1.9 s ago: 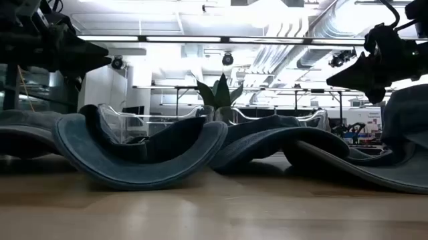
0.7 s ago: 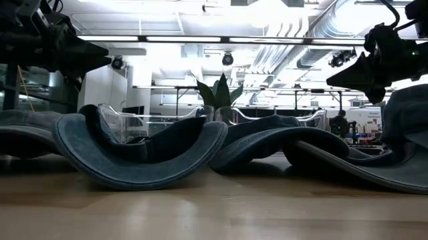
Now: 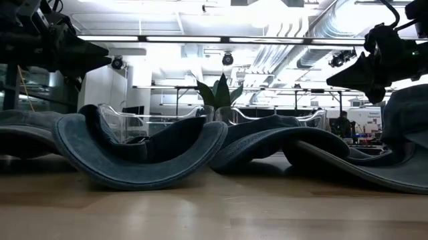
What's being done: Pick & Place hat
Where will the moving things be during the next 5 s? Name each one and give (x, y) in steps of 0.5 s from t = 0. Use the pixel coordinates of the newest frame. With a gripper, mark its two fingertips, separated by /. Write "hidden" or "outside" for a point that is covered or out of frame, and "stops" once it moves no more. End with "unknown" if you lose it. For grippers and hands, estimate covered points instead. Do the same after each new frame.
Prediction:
robot's left gripper: (111, 62)/(108, 55) (111, 59)/(109, 52) (107, 31)/(102, 21) (106, 41)/(96, 20) (92, 58)/(90, 35) (63, 85)/(82, 68) (49, 102)/(82, 91) (35, 119)/(68, 114) (43, 124)/(72, 119) (48, 131)/(69, 129) (44, 131)/(45, 131)

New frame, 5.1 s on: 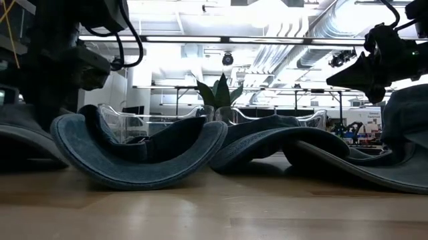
gray baseball cap: (30, 135) (31, 129) (39, 108) (60, 63) (96, 42) (144, 51) (164, 64) (161, 86) (159, 108) (157, 118) (156, 123)
robot's left gripper: (42, 130)/(43, 130) (40, 123)/(40, 123) (50, 89)/(50, 89) (80, 42)/(80, 42) (128, 16)/(128, 16) (150, 37)/(150, 37) (176, 53)/(176, 53) (181, 77)/(181, 77) (161, 99)/(161, 99) (154, 117)/(154, 117) (152, 118)/(151, 118)

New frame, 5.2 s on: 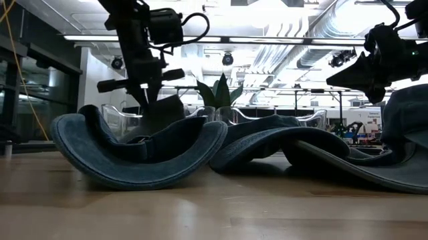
blue denim cap: (138, 151) (138, 151) (138, 151) (138, 151) (138, 151) (138, 151) (138, 151) (142, 151) (145, 151) (147, 142) (180, 84)
robot's left gripper: (154, 117)/(153, 117) (160, 115)/(153, 117) (172, 94)/(152, 103) (174, 67)/(160, 75) (145, 76)/(141, 67) (105, 84)/(85, 70) (96, 110)/(62, 111) (108, 130)/(75, 136) (115, 129)/(94, 133) (88, 130)/(87, 130) (126, 53)/(125, 53)

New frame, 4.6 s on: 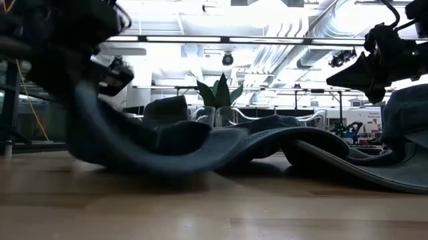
blue denim cap: (147, 139) (189, 70) (234, 28) (241, 23) (248, 17) (253, 19) (254, 30) (252, 31) (246, 29) (240, 27) (240, 26)
robot's left gripper: (93, 118)/(92, 118) (130, 31)/(130, 31) outside outside outside outside outside stops
robot's right gripper: (327, 81)/(327, 81) (327, 81)/(327, 81) (327, 81)/(327, 81) (326, 76)/(326, 76) (326, 69)/(326, 70) (330, 37)/(330, 38) (317, 12)/(311, 37) (279, 8)/(278, 50) outside/(248, 32) (245, 7)/(246, 37) (246, 23)/(246, 25)

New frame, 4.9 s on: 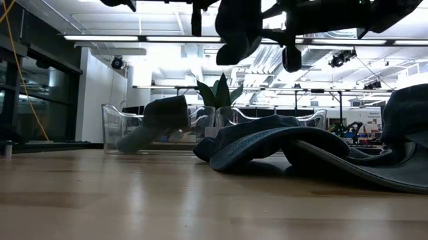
blue denim cap: (239, 25) (243, 27) (248, 28) (259, 27) (282, 49) (289, 48) (276, 77) (267, 101) (263, 121) (263, 126) (263, 128)
robot's left gripper: outside outside outside outside outside outside (177, 9)/outside outside outside stops
robot's right gripper: (246, 20)/(246, 28) (246, 29)/(246, 29) (260, 29)/(260, 29) (276, 26)/(276, 26) (279, 26)/(279, 26) (288, 30)/(288, 30) (273, 61)/(273, 61) (264, 82)/(264, 82) (257, 108)/(257, 108) (263, 113)/(263, 113) (266, 109)/(266, 109)

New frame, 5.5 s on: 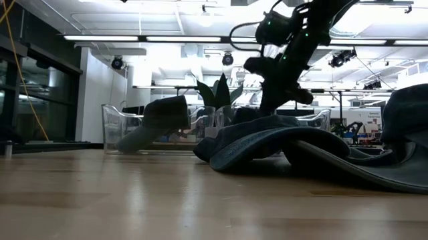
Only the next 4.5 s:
robot's right gripper: (259, 115)/(259, 115) (257, 122)/(260, 124) (253, 103)/(265, 113) (283, 67)/(297, 80) (324, 55)/(343, 68) (385, 40)/(418, 50) outside (399, 92)/outside (415, 100)/outside (421, 100)/outside

